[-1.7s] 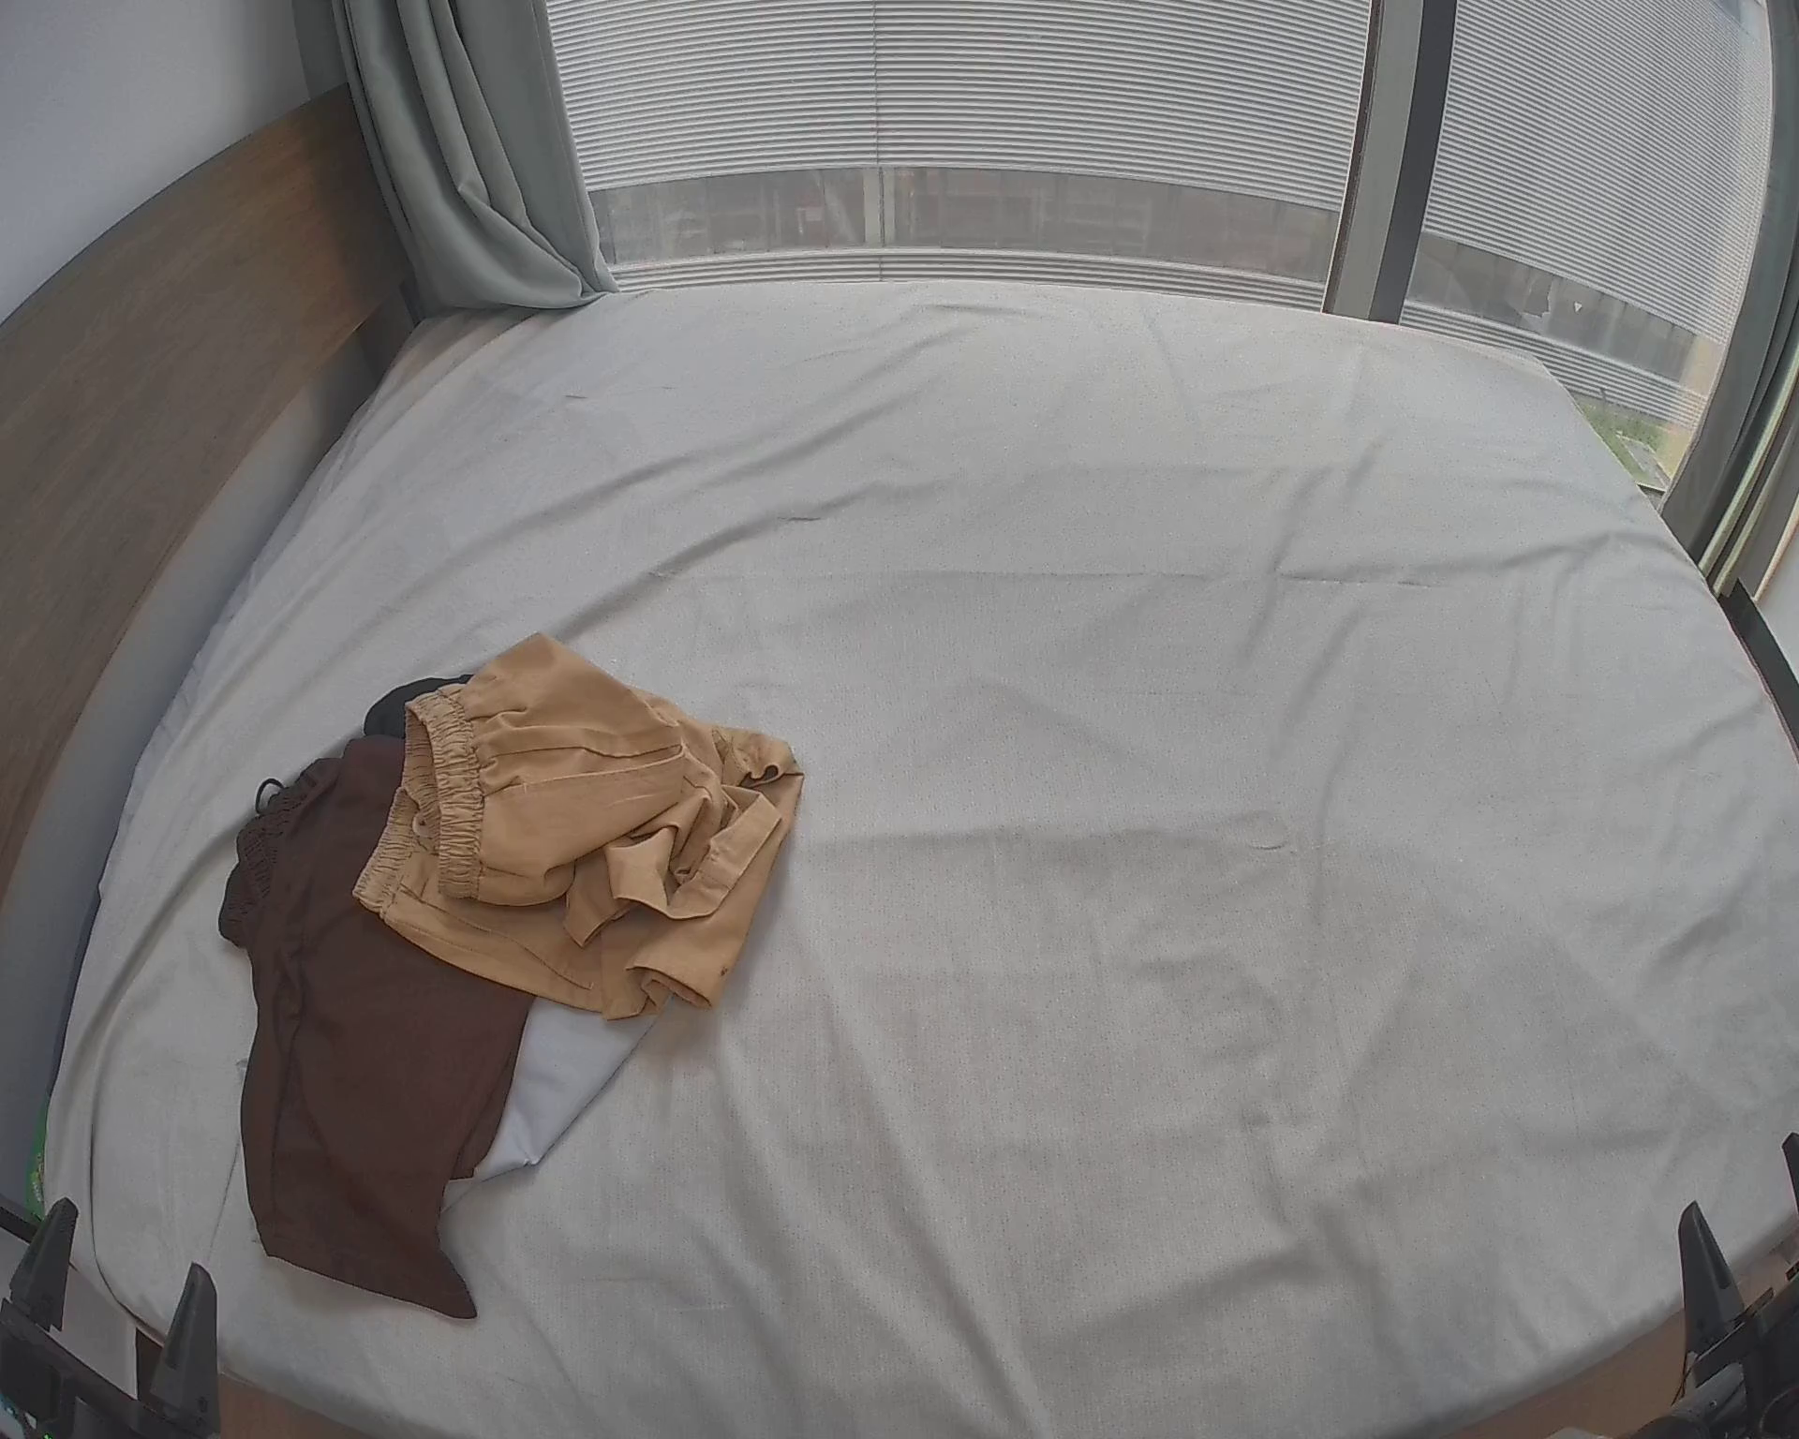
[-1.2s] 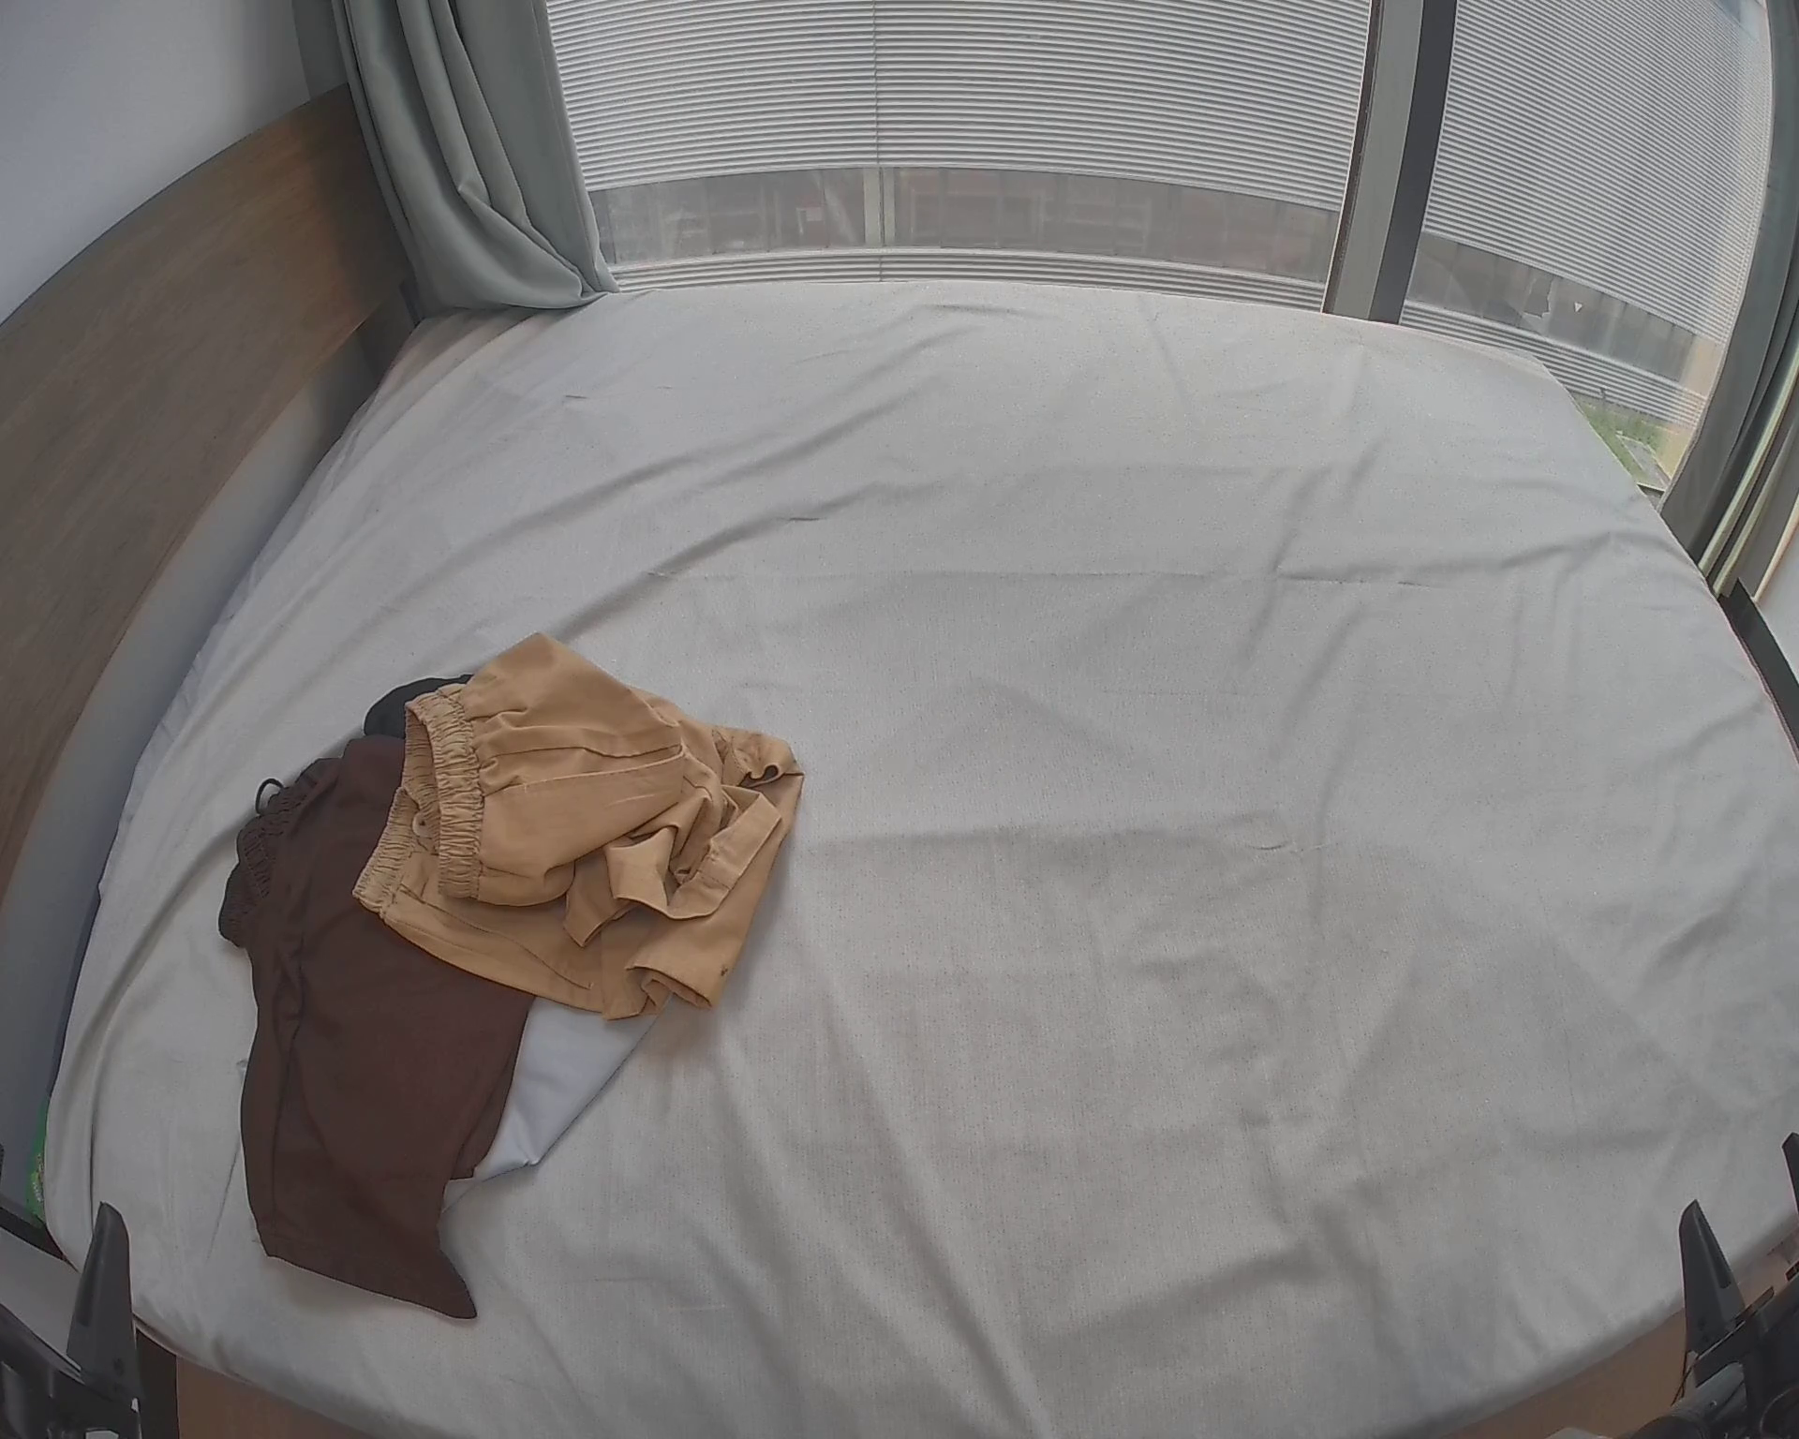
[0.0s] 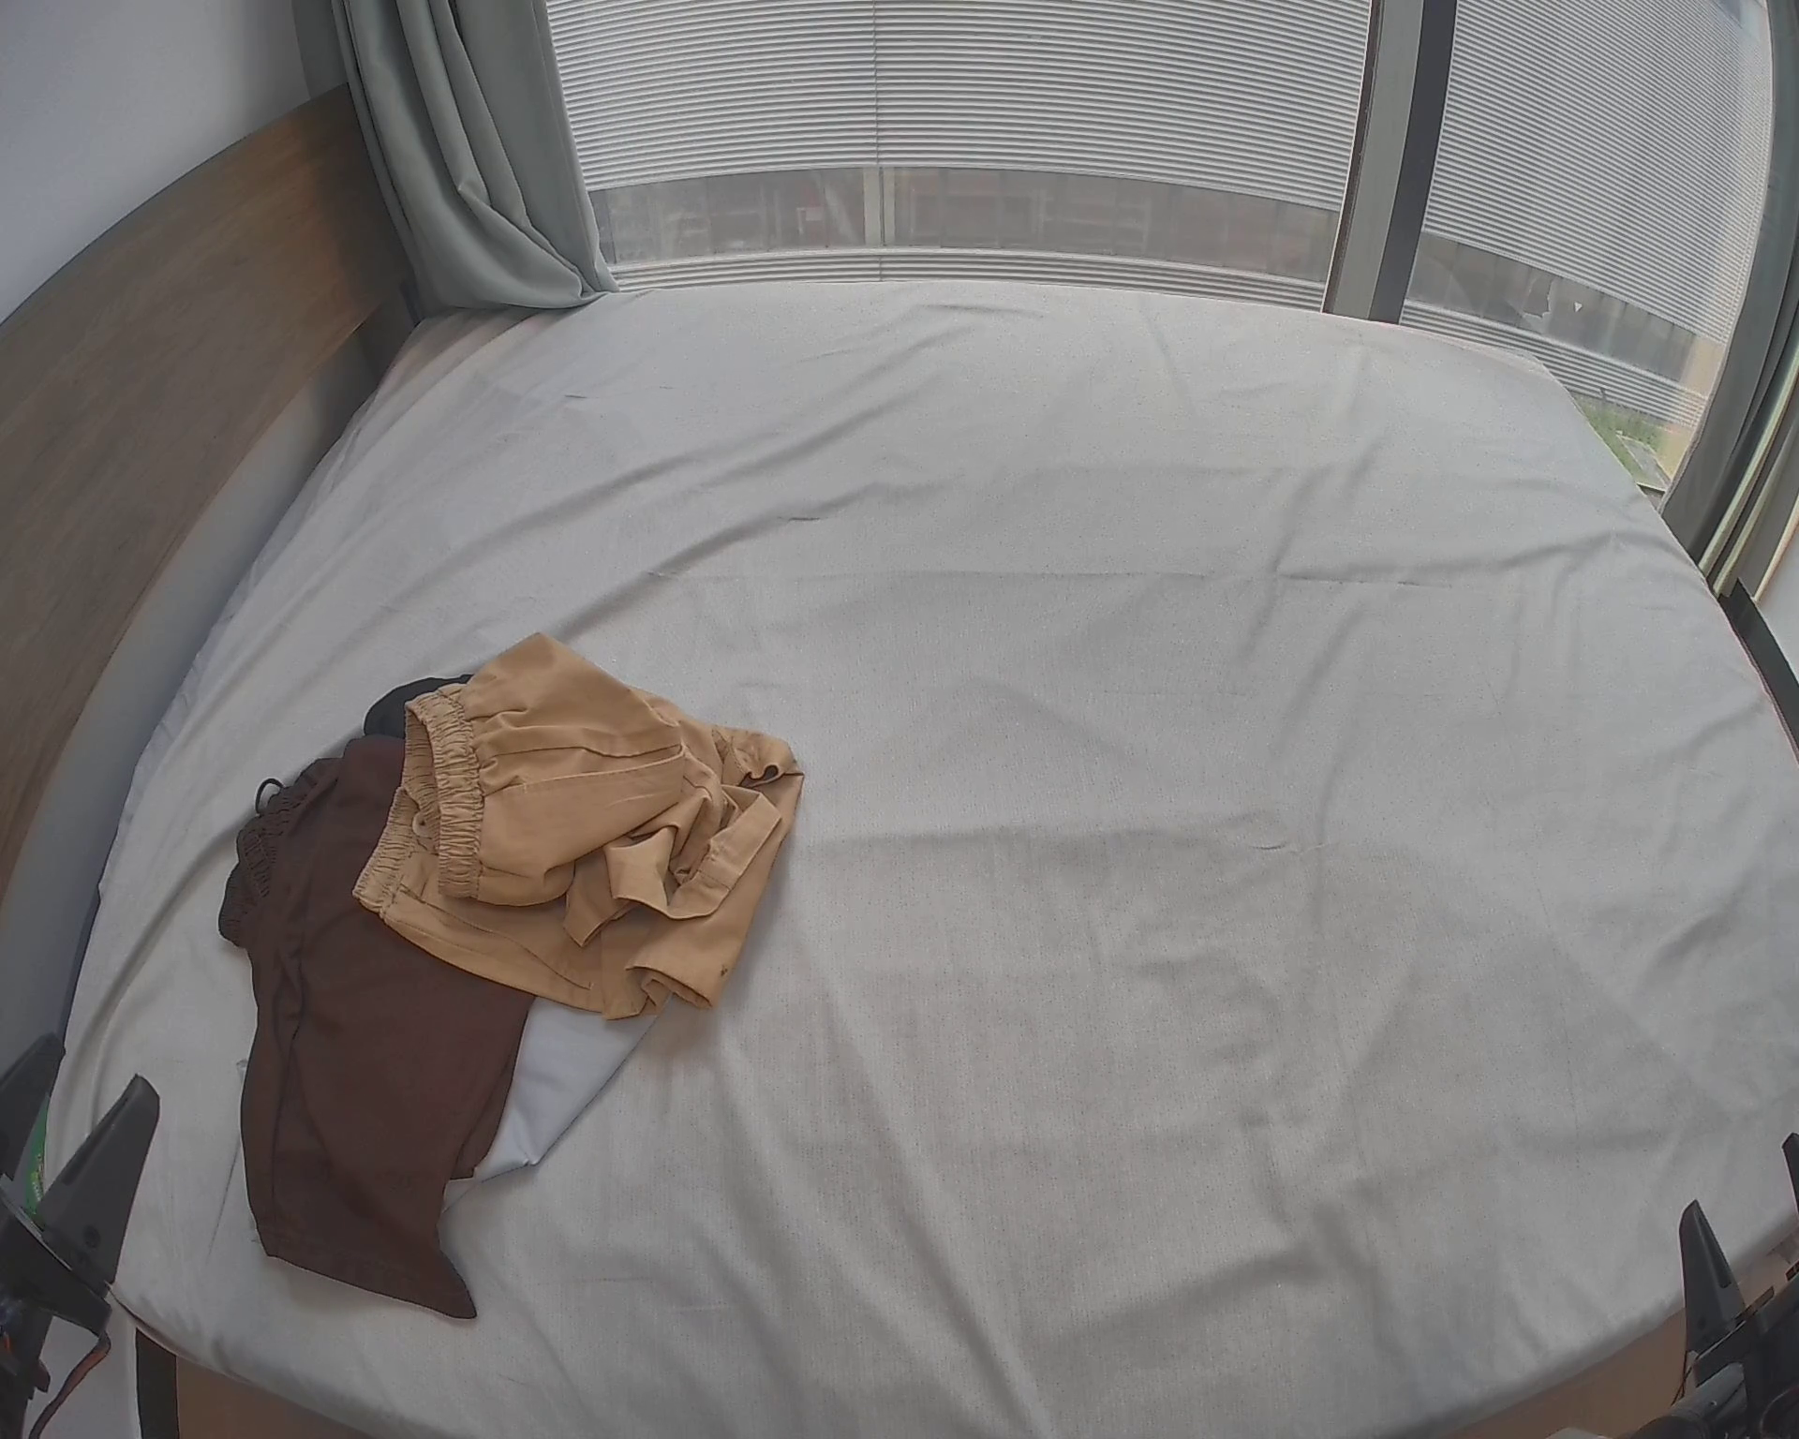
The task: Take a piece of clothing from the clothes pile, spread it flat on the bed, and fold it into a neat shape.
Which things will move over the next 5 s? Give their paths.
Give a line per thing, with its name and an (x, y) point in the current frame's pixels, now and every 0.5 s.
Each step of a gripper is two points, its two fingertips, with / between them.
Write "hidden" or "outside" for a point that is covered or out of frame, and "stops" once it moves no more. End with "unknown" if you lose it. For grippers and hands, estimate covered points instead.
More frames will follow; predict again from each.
robot's left gripper: (62, 1043)/(147, 1088) (140, 960)/(220, 998) (230, 887)/(312, 899) (271, 859)/(353, 849) (305, 847)/(385, 824) (325, 817)/(406, 791) (364, 818)/(444, 788) (422, 795)/(503, 767) (472, 781)/(556, 751) (496, 776)/(579, 745) (531, 780)/(535, 778)

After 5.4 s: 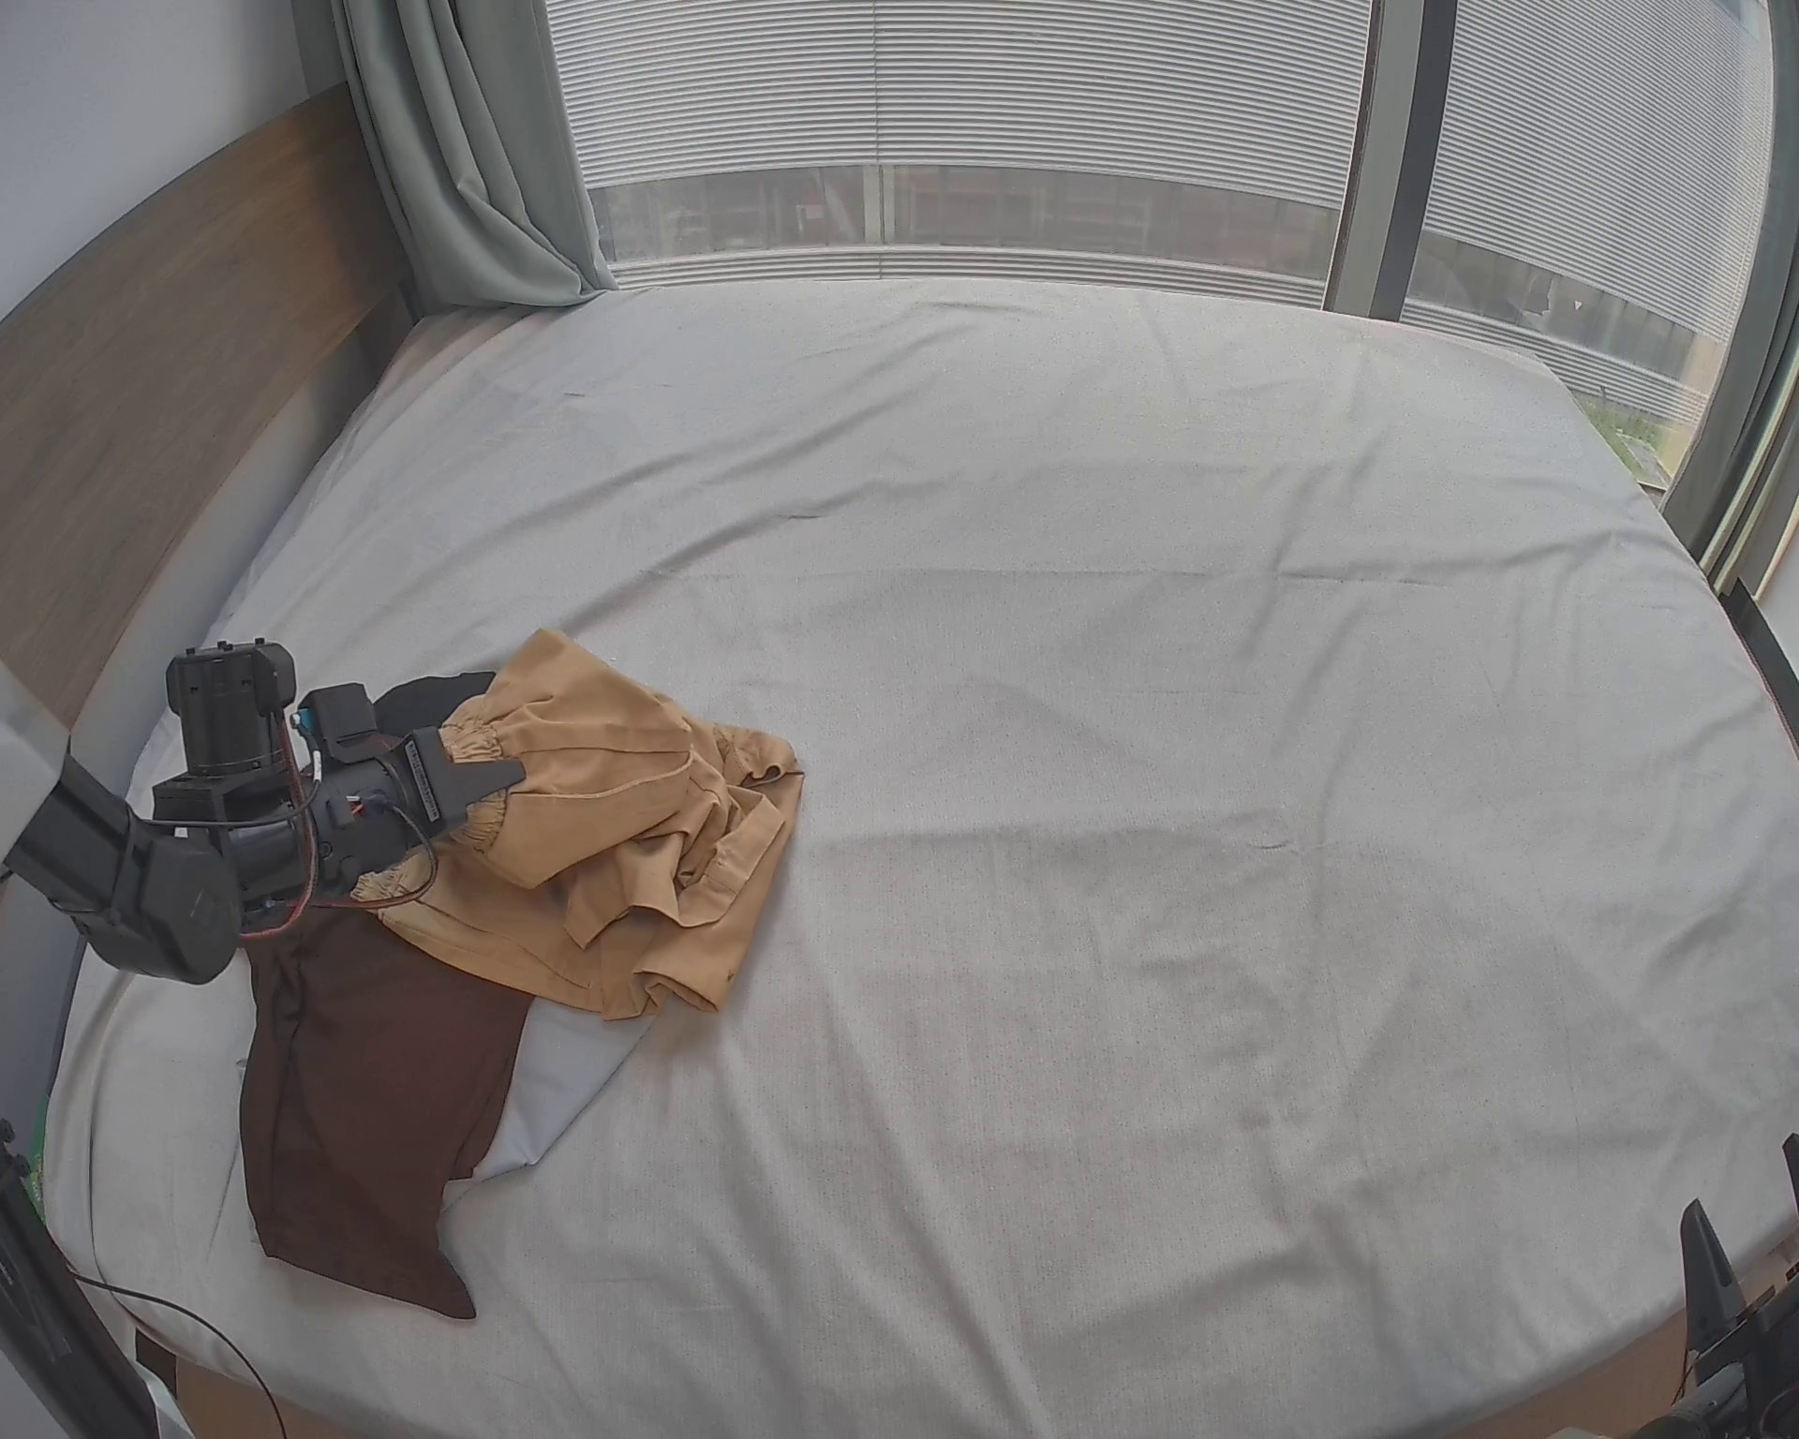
tan drawstring shorts: (585, 832) (588, 826) (588, 829) (618, 844) (648, 859) (689, 886) (774, 919) (978, 936) (1170, 944) (1092, 966) (955, 1021)
robot's left gripper: (520, 778)/(524, 776) (494, 768)/(499, 766) (482, 793)/(487, 791) (511, 779)/(515, 775) (527, 734)/(531, 728) (597, 722)/(600, 714) (702, 794)/(707, 787) (1068, 681)/(1073, 669) (1340, 384)/(1341, 362) (1026, 722)/(1030, 711) (839, 806)/(841, 799)

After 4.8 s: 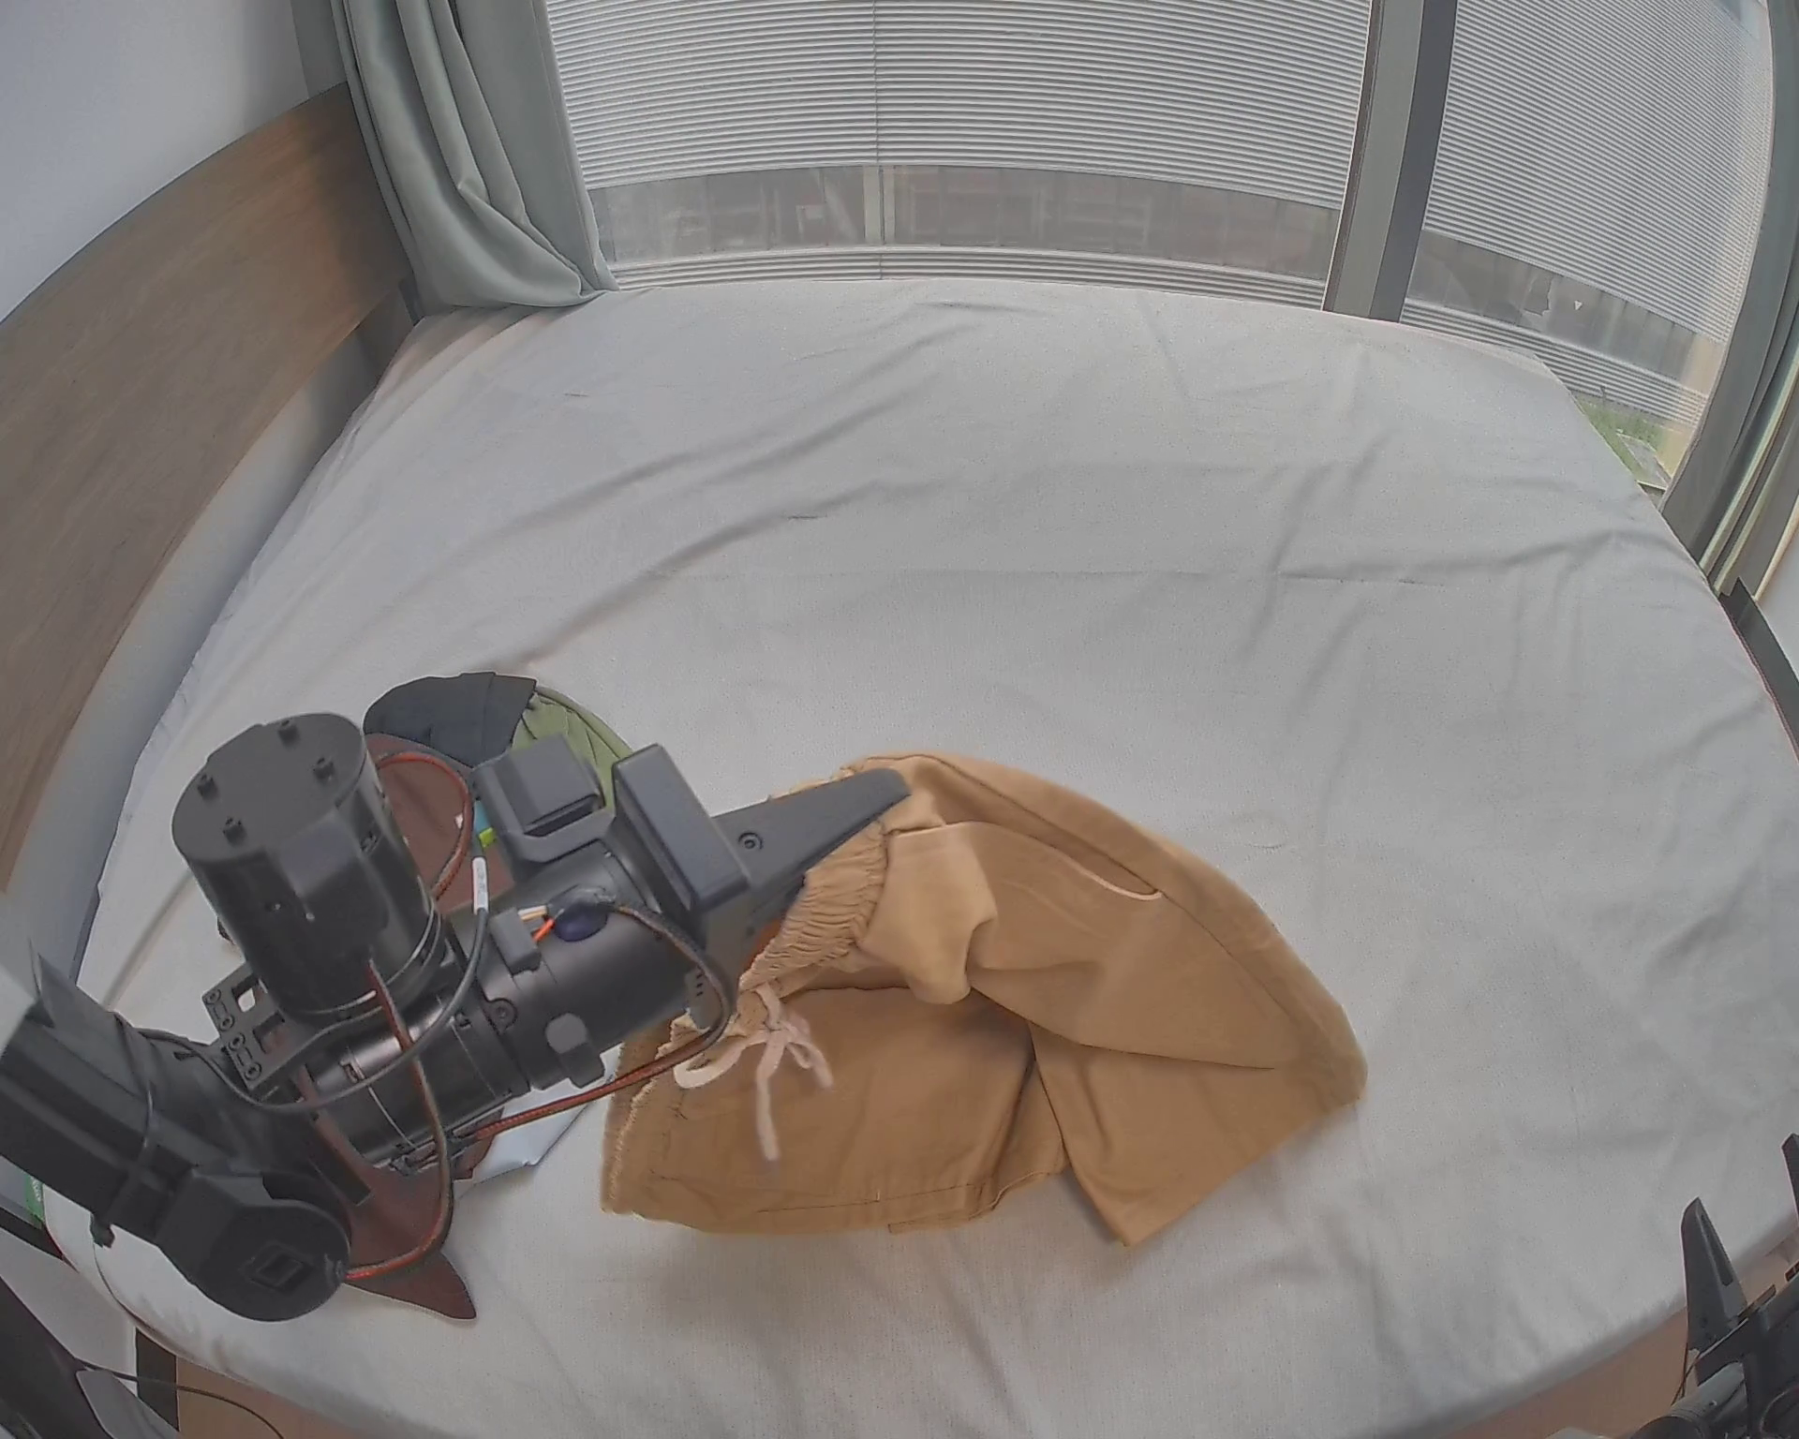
tan drawstring shorts: (967, 1012) (936, 1034) (922, 1043) (917, 1043) (914, 1043) (914, 1043) (914, 1043) (914, 1040) stops
robot's left gripper: (890, 797)/(893, 789) (786, 854)/(789, 848) (685, 879)/(688, 875) (631, 893)/(635, 889) (618, 894)/(622, 890) (624, 895)/(628, 892) (623, 893)/(627, 890) (619, 886)/(623, 882) (617, 873)/(622, 870) stops
robot's right gripper: (1696, 1202)/(1789, 1139) (1696, 1202)/(1789, 1139) (1695, 1202)/(1789, 1139) (1694, 1204)/(1789, 1139) (1693, 1205)/(1790, 1138) (1692, 1206)/(1790, 1137) outside (1737, 1068)/outside (1652, 1068)/(1719, 974) (1569, 960)/(1618, 887) (1450, 928)/(1488, 886)

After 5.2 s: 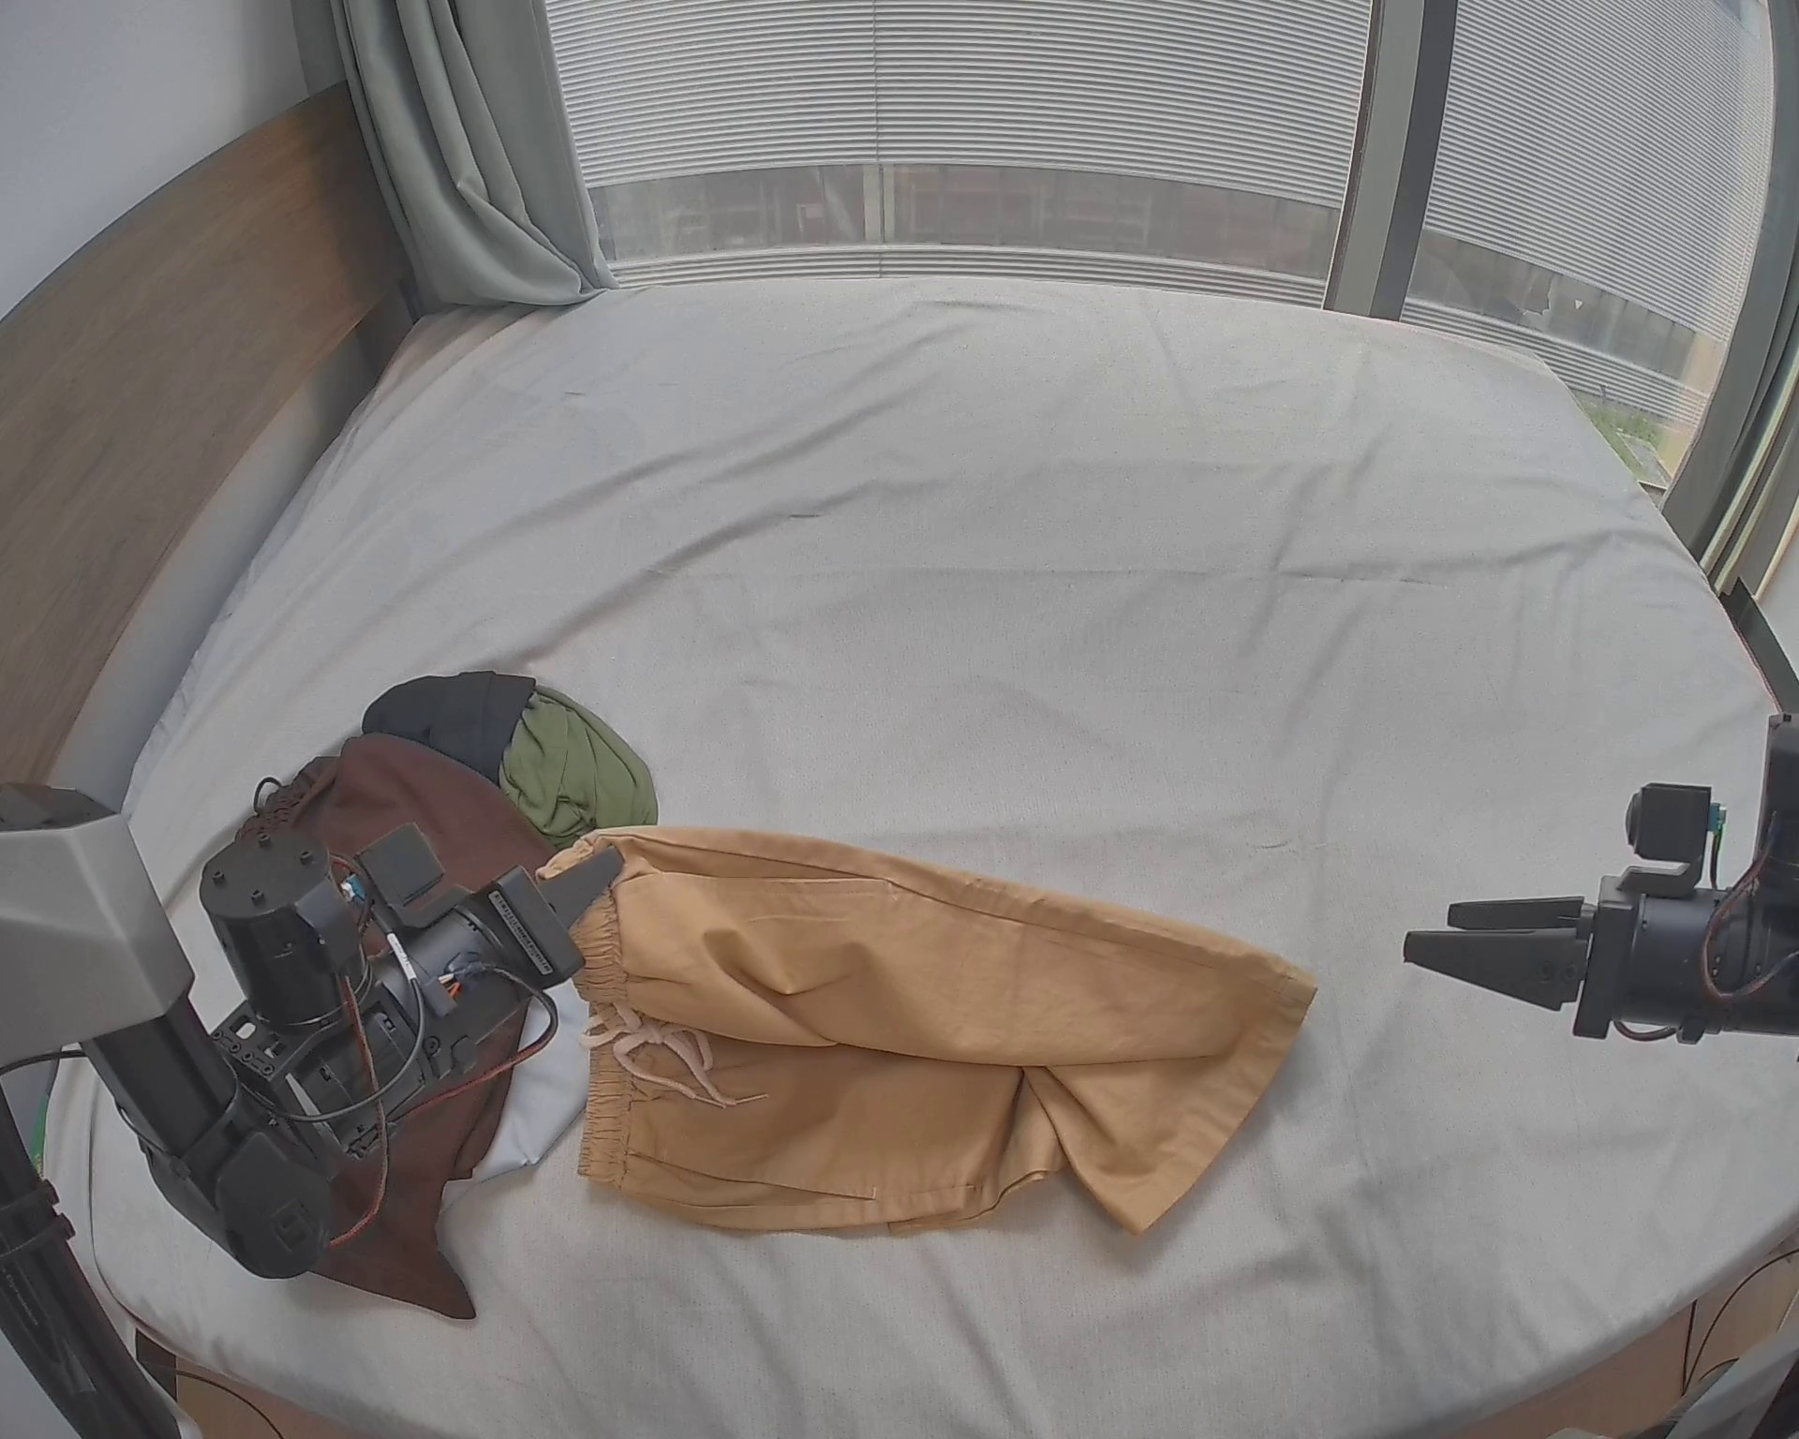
tan drawstring shorts: (908, 1029) (908, 1029) (908, 1029) (908, 1029) (908, 1029) (908, 1029) (908, 1029) (908, 1026) (913, 1010) (923, 983) (934, 955)
robot's left gripper: (612, 864)/(617, 861) (613, 861)/(618, 858) (613, 860)/(618, 858) (613, 862)/(618, 859) (613, 862)/(618, 859) (613, 860)/(618, 857) (613, 859)/(618, 856) (614, 856)/(618, 853) (609, 839)/(614, 836) (584, 790)/(588, 788) (576, 771)/(580, 768)
robot's right gripper: (1408, 940)/(1451, 910) (1346, 956)/(1398, 943) (1314, 977)/(1369, 973) (1276, 1001)/(1339, 997) (1244, 1001)/(1310, 1007) (1201, 981)/(1261, 995) (1185, 974)/(1245, 991) (1207, 960)/(1228, 967) (1235, 917)/(1238, 918) (1279, 831)/(1281, 833) (1310, 780)/(1311, 781)

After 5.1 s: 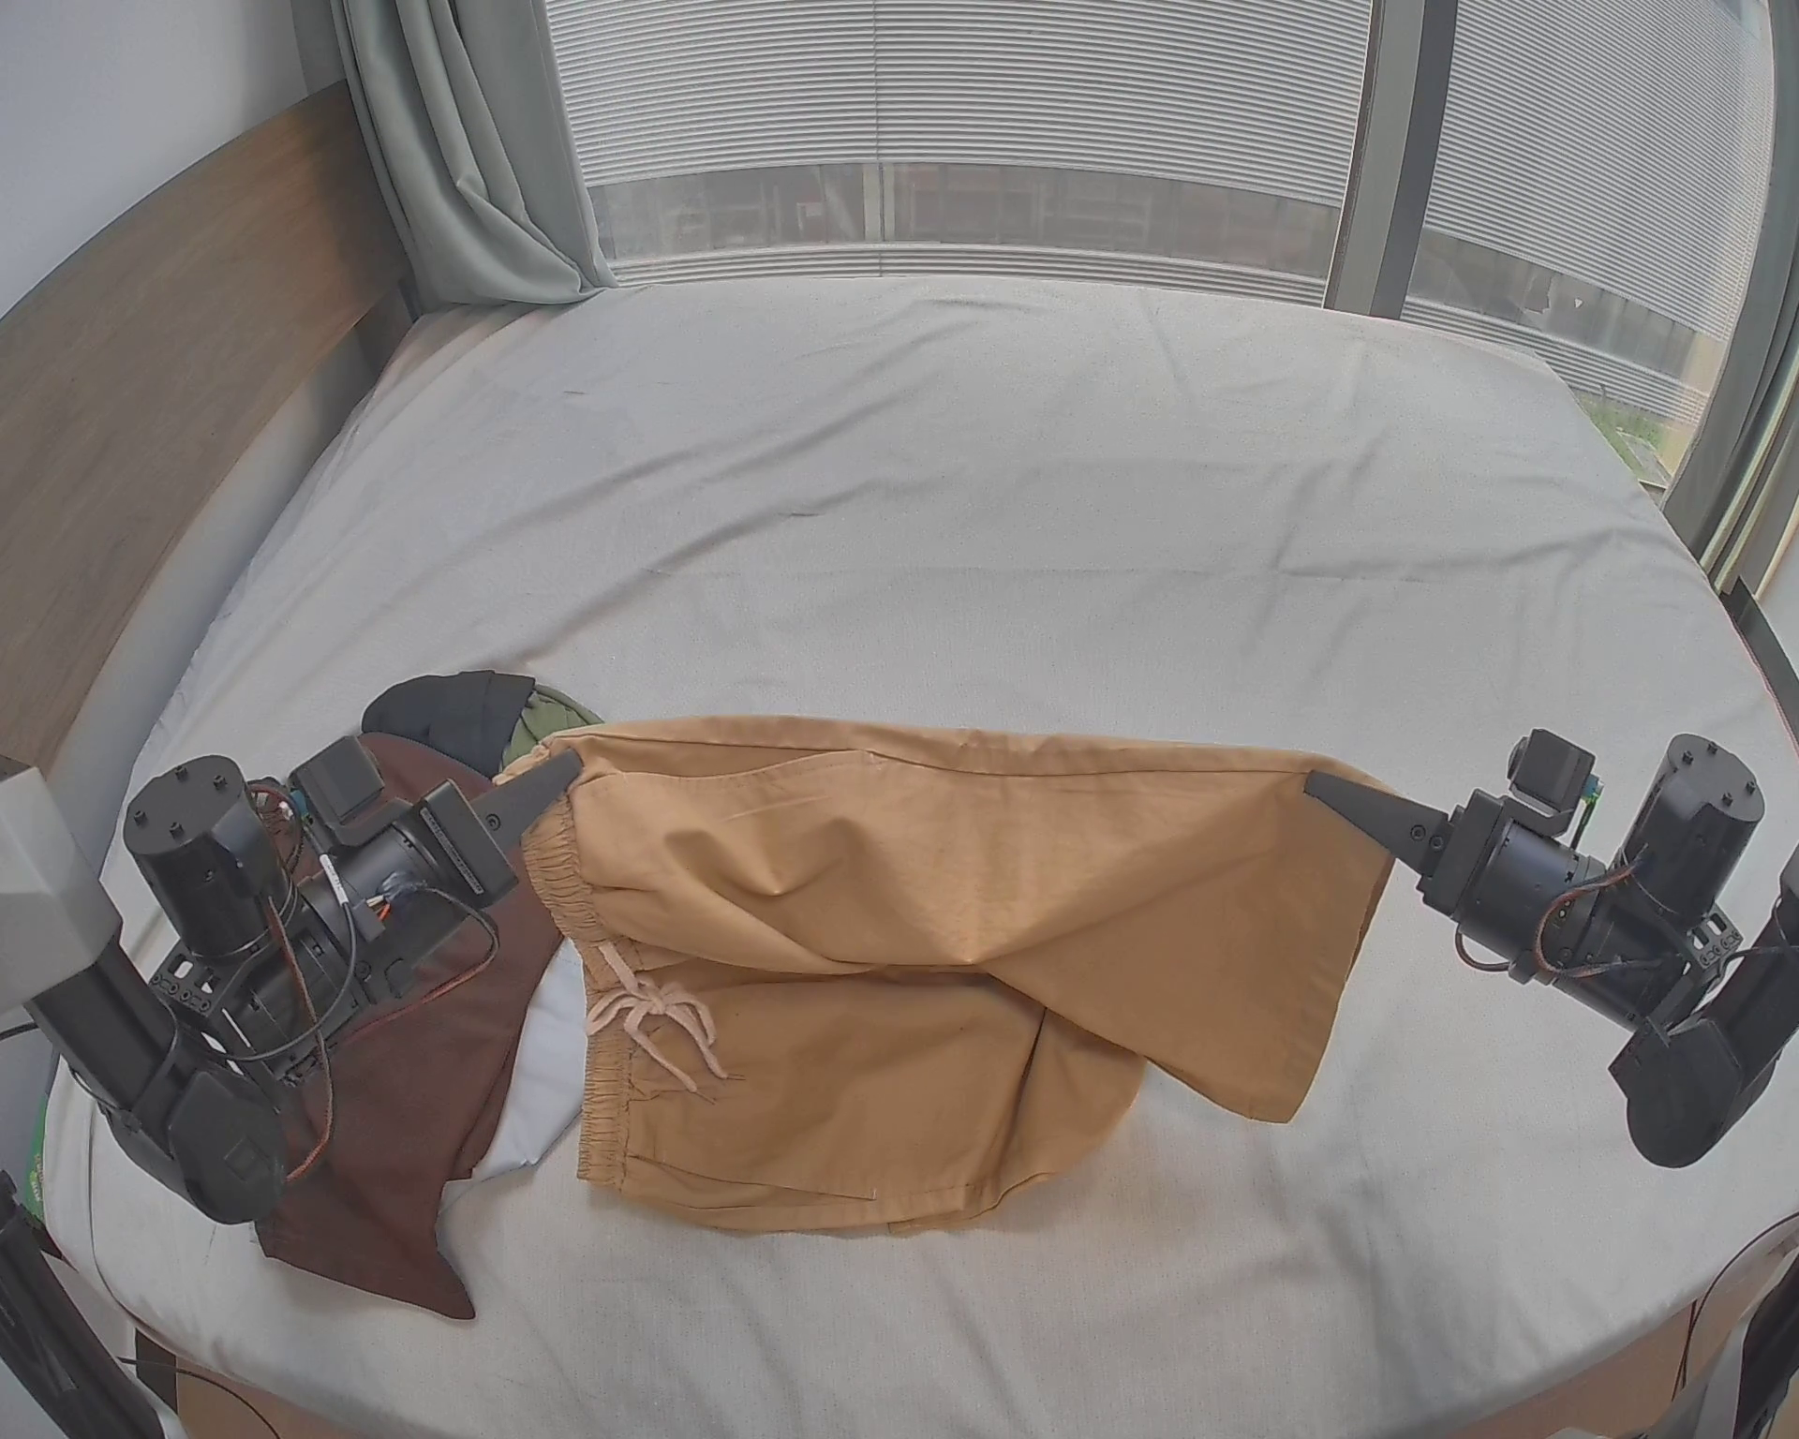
tan drawstring shorts: (936, 950) (936, 935) (937, 924) (942, 920) (944, 919) (943, 907) (938, 882) (934, 877) (931, 879) (928, 886) (925, 894)
robot's left gripper: (570, 767)/(574, 764) (536, 746)/(540, 744) (526, 743)/(530, 740) (524, 745)/(528, 742) (522, 747)/(525, 744) (523, 737)/(527, 734) (545, 685)/(549, 682) (577, 674)/(581, 671) (603, 682)/(606, 679) (614, 674)/(617, 670) (611, 681)/(637, 651)
robot's right gripper: (1313, 776)/(1315, 778) (1326, 753)/(1327, 754) (1349, 731)/(1350, 733) (1366, 717)/(1367, 718) (1374, 708)/(1375, 710) (1372, 701)/(1373, 703) (1340, 650)/(1342, 652) (1306, 626)/(1307, 628) (1282, 615)/(1283, 616) (1267, 610)/(1269, 612) (1259, 608)/(1270, 617)

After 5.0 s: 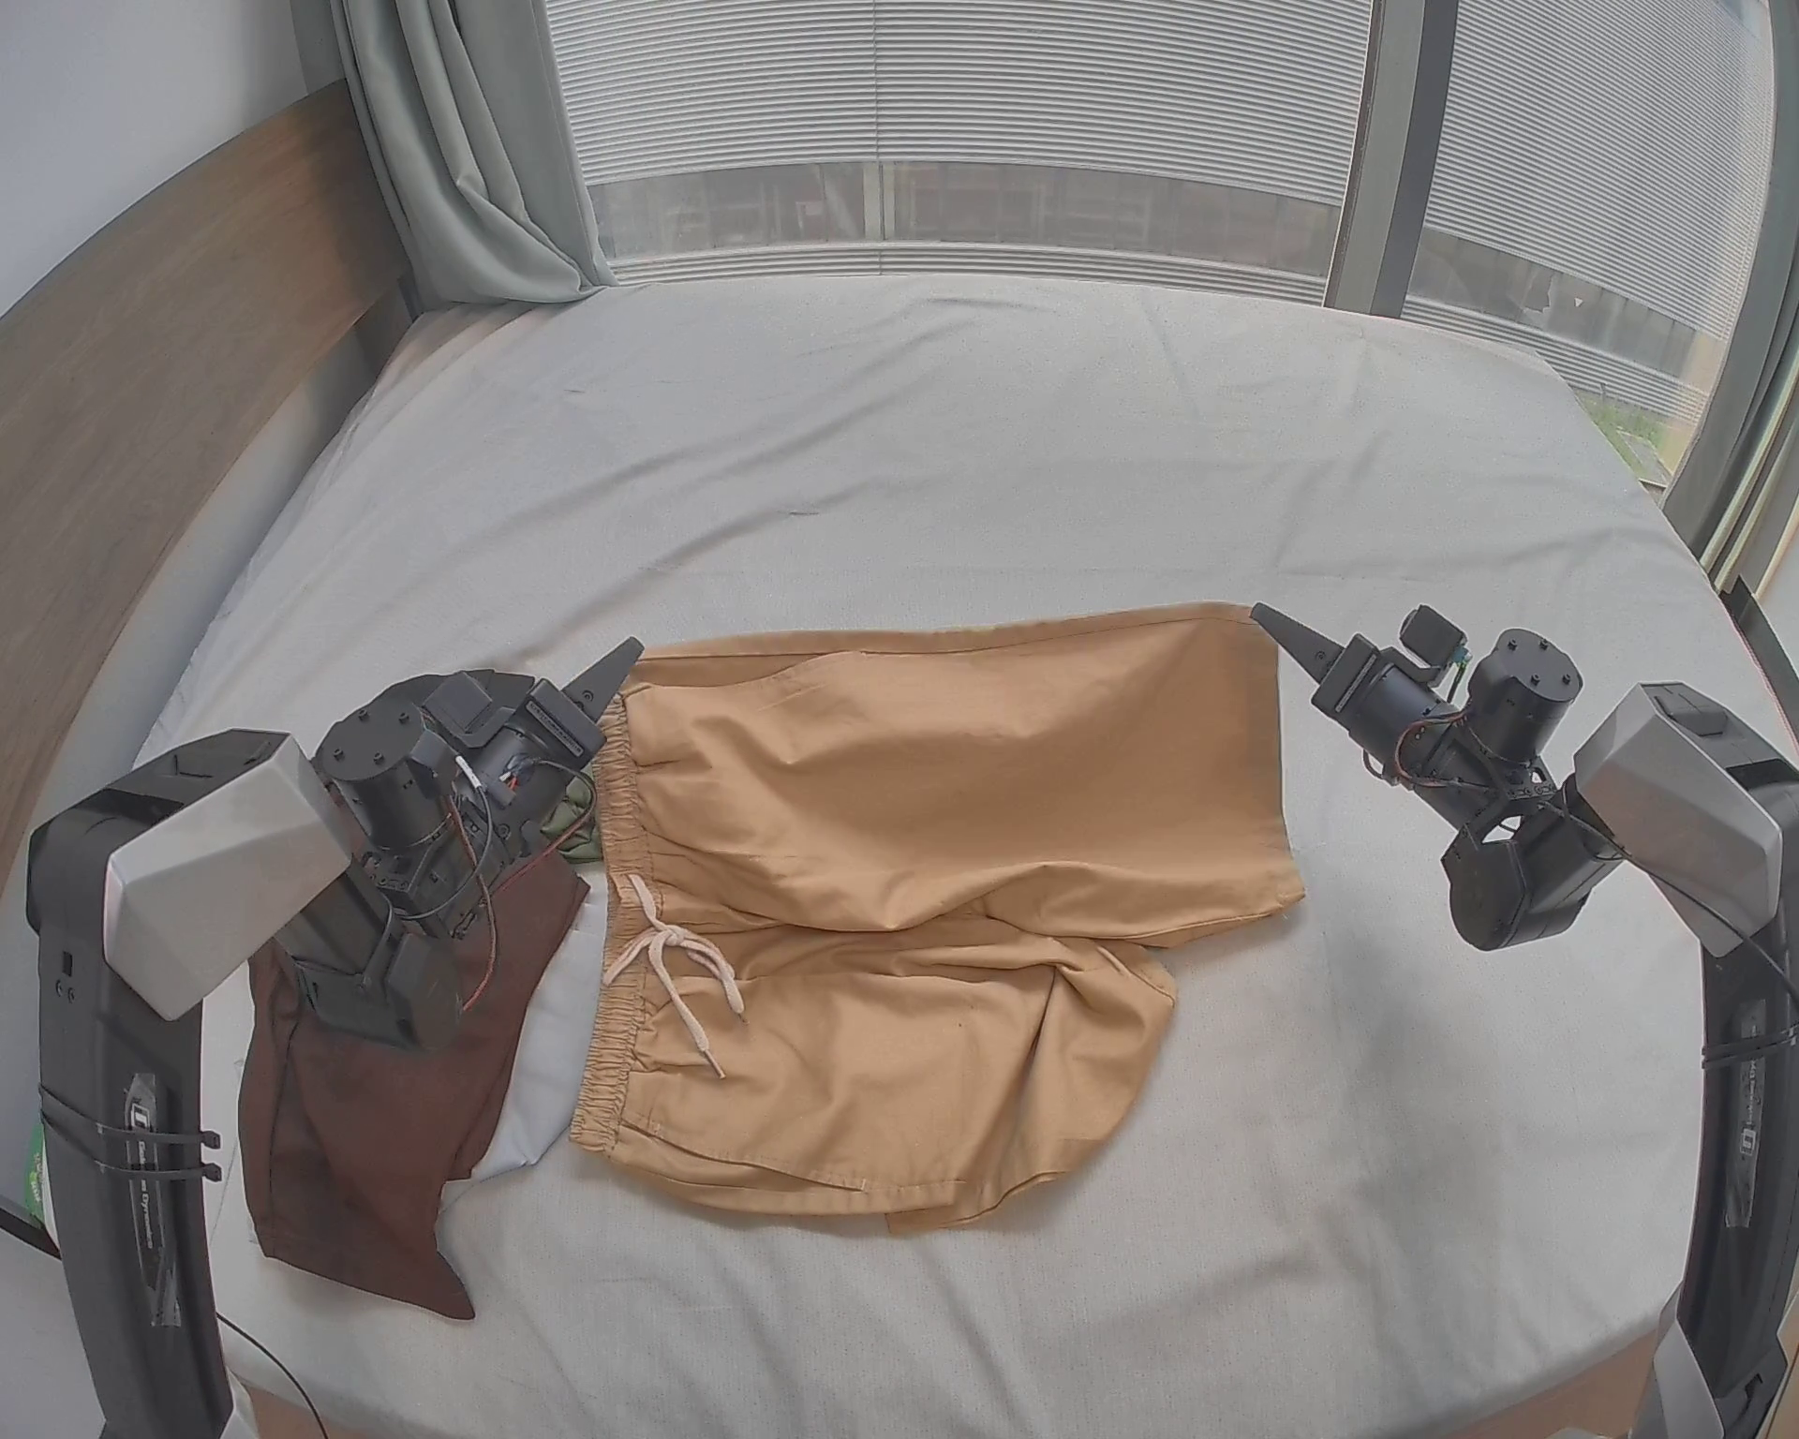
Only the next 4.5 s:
tan drawstring shorts: (925, 894) (912, 935) stops
robot's left gripper: (611, 681)/(637, 651) (596, 730)/(639, 662) (549, 776)/(600, 719) (498, 805)/(569, 806) (537, 851)/(614, 865) (556, 864)/(633, 879) stops
robot's right gripper: (1259, 608)/(1270, 617) (1252, 663)/(1294, 693) (1250, 745)/(1302, 760) (1234, 891)/(1291, 883) (1170, 971)/(1230, 962) (1127, 973)/(1191, 982) (1095, 977)/(1156, 996) (1072, 960)/(1129, 978) (1095, 909)/(1149, 928) (1135, 944)/(1198, 946)

